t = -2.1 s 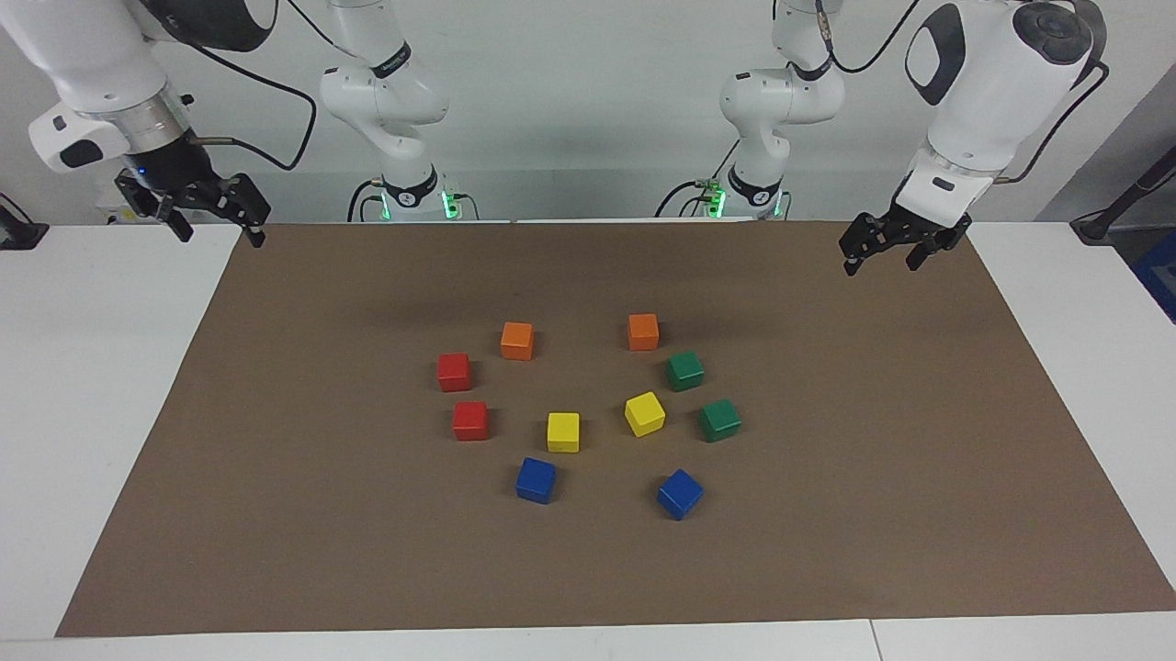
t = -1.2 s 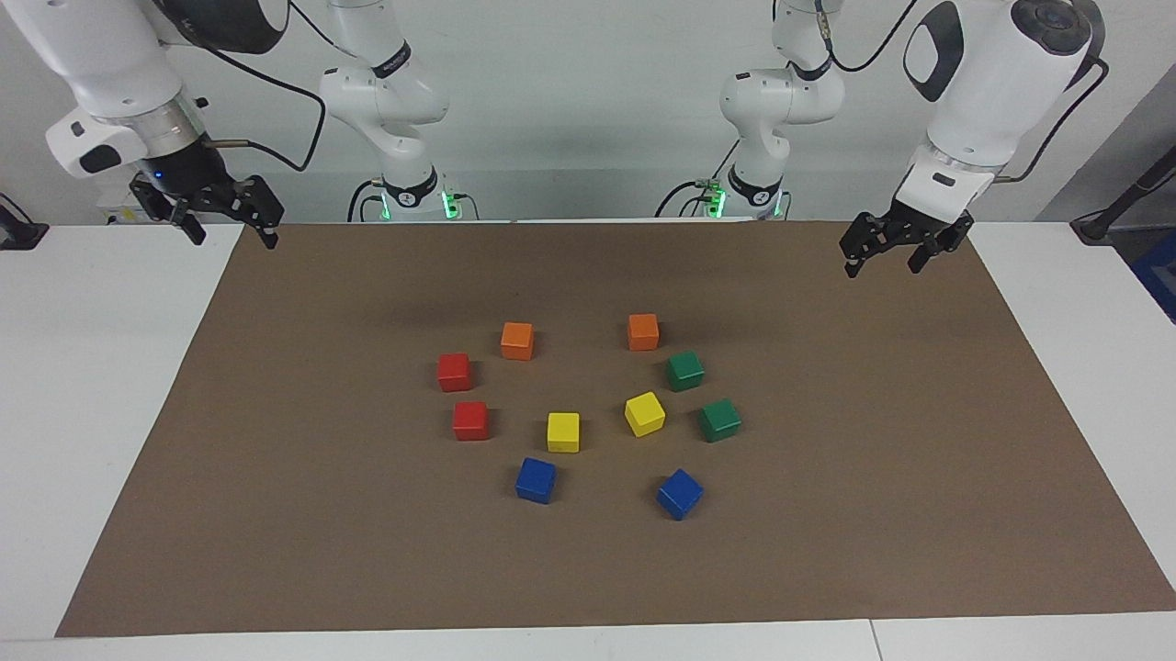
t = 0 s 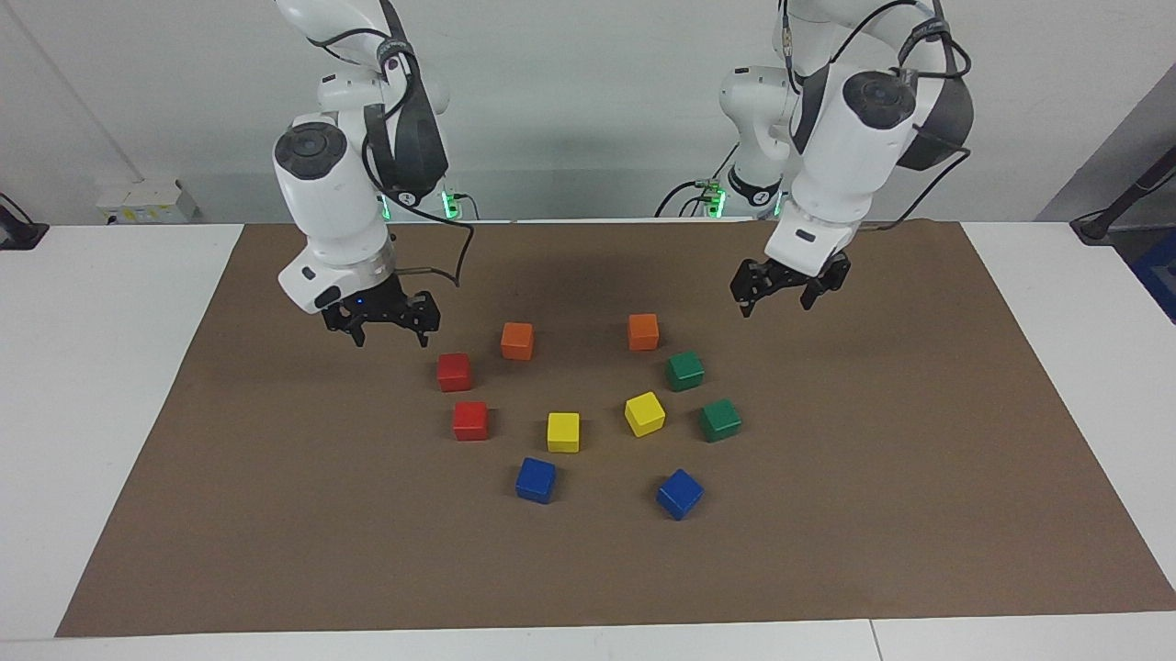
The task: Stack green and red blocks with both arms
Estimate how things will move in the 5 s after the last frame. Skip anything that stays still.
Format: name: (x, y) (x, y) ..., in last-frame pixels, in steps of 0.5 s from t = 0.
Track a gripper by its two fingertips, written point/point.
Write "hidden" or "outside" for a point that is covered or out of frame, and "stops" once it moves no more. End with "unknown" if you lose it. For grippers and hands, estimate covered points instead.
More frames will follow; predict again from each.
red block: (454, 373) (454, 373) (454, 373) (454, 373) (454, 373) (454, 373) (454, 373) (453, 373) (422, 377) (325, 390) (314, 408)
green block: (684, 371) (684, 371) (684, 371) (684, 371) (684, 371) (684, 371) (684, 371) (694, 369) (751, 368) (856, 377) (883, 399)
robot's left gripper: (748, 314)/(803, 307) (689, 361)/(739, 351) (663, 370)/(708, 356) (661, 374)/(705, 359) (662, 377)/(705, 362) (661, 378)/(705, 364) (661, 379)/(704, 365) (669, 378)/(697, 369) (739, 364)/(767, 358) (841, 376)/(870, 373) (867, 400)/(895, 397)
robot's right gripper: (363, 343)/(422, 344) (397, 378)/(452, 377) (414, 379)/(467, 376) (422, 378)/(474, 375) (421, 375)/(472, 372) (430, 371)/(480, 368) (429, 372)/(479, 370) (436, 372)/(470, 370) (419, 368)/(449, 368) (308, 385)/(339, 385) (302, 402)/(333, 402)

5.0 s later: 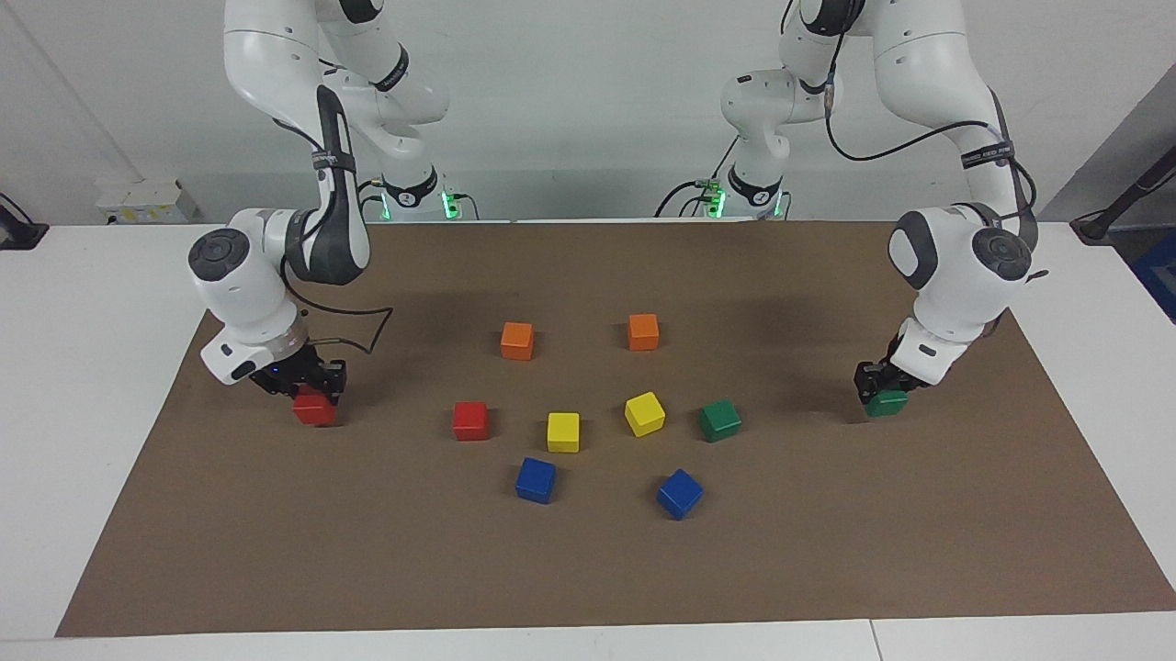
robot's left gripper: (867, 399)/(895, 396) (859, 404)/(887, 402) (856, 404)/(884, 402) (855, 404)/(883, 402) (852, 405)/(887, 403) (862, 408)/(912, 404) (783, 416)/(832, 403) (711, 410)/(758, 393) (704, 421)/(749, 404) (700, 428)/(746, 413) (697, 427)/(743, 413)
robot's right gripper: (302, 401)/(332, 401) (298, 415)/(329, 414) (298, 415)/(329, 414) (287, 413)/(340, 410) (283, 391)/(344, 384) (360, 396)/(422, 389) (416, 396)/(475, 390) (431, 404)/(489, 397) (420, 421)/(475, 417) (431, 421)/(485, 416) (448, 416)/(501, 412)

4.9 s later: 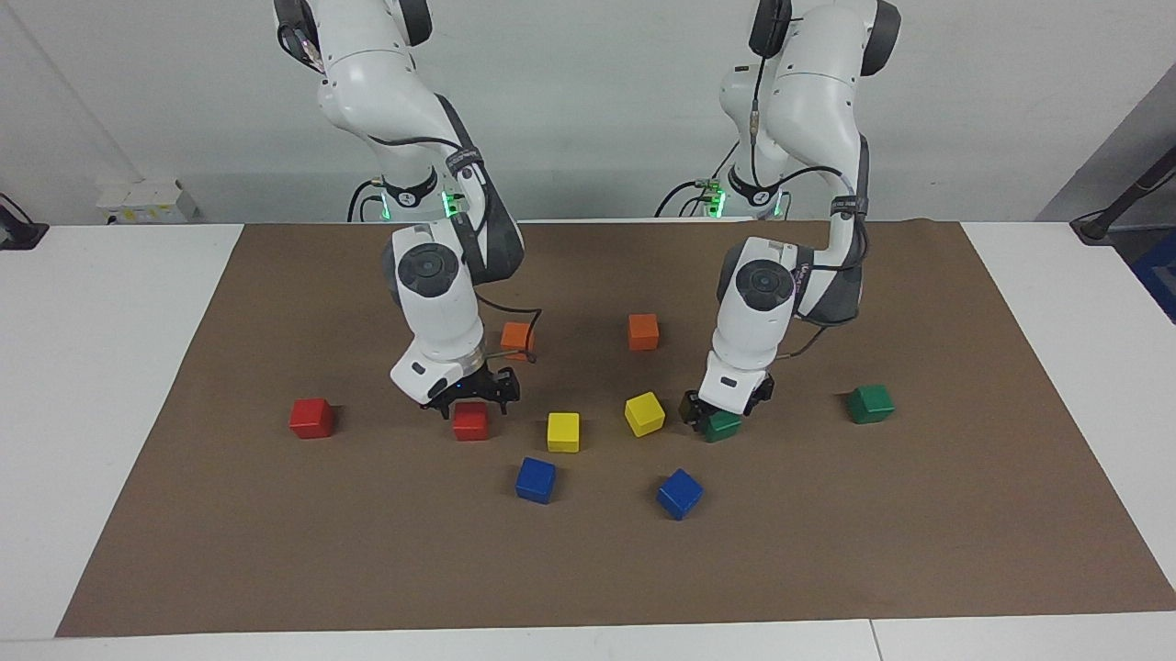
red block: (470, 420) (470, 420) (470, 420) (470, 421) (464, 422) (411, 415) (308, 399) (290, 395) (290, 397) (291, 402) (293, 406)
green block: (718, 420) (718, 420) (720, 419) (751, 408) (849, 384) (891, 380) (902, 385) (897, 390) stops
robot's left gripper: (698, 427)/(743, 413) (697, 427)/(742, 413) (700, 429)/(739, 416) (726, 414)/(753, 405) (835, 385)/(865, 379) (872, 381)/(903, 379) (879, 386)/(909, 385) (873, 392)/(902, 391) stops
robot's right gripper: (447, 416)/(500, 412) (441, 418)/(493, 415) (442, 419)/(493, 415) (442, 419)/(493, 415) (452, 421)/(482, 419) (397, 415)/(430, 414) (293, 397)/(328, 395) (276, 389)/(309, 387) (278, 392)/(311, 391) (278, 398)/(311, 397) (281, 405)/(314, 403)

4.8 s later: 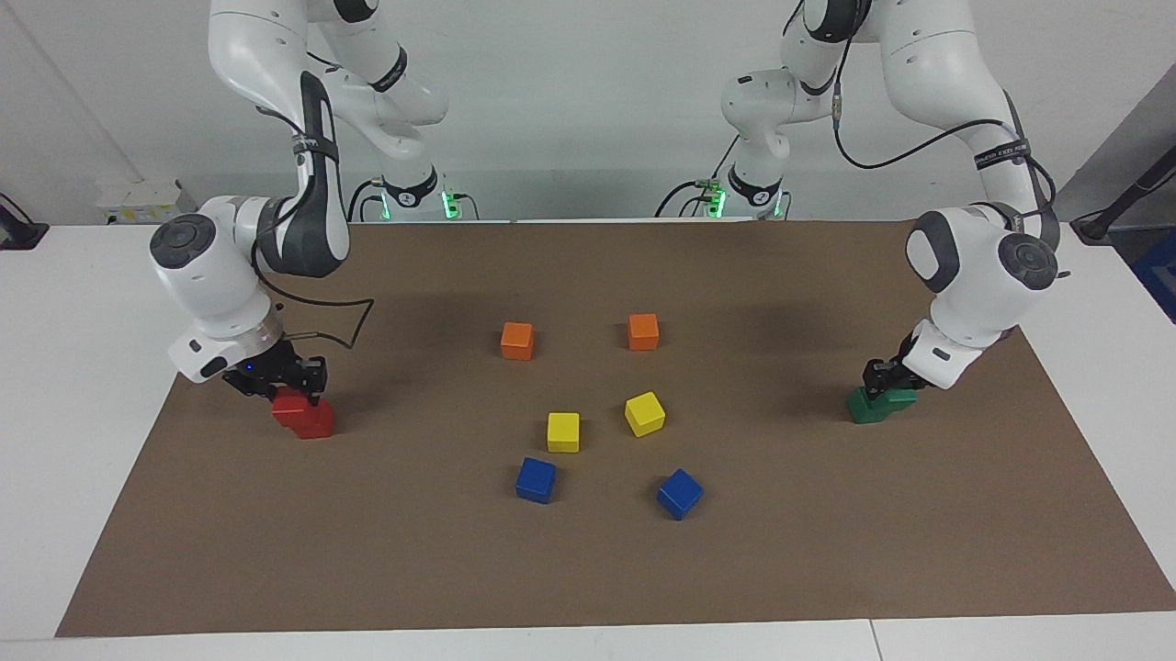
robot's left gripper: (874, 395)/(902, 393) (870, 395)/(898, 393) (870, 400)/(900, 398) (857, 396)/(906, 393) (879, 374)/(931, 371) (895, 317)/(948, 313) (908, 266)/(963, 261) (909, 256)/(964, 251) (893, 256)/(950, 253) (880, 266)/(937, 265) (878, 265)/(936, 264)
robot's right gripper: (280, 403)/(313, 402) (284, 406)/(317, 404) (286, 405)/(318, 404) (287, 405)/(319, 403) (286, 405)/(318, 403) (284, 405)/(320, 403) (271, 402)/(327, 399) (261, 402)/(320, 399) (220, 273)/(292, 269) (212, 224)/(285, 221) (200, 237)/(269, 238)

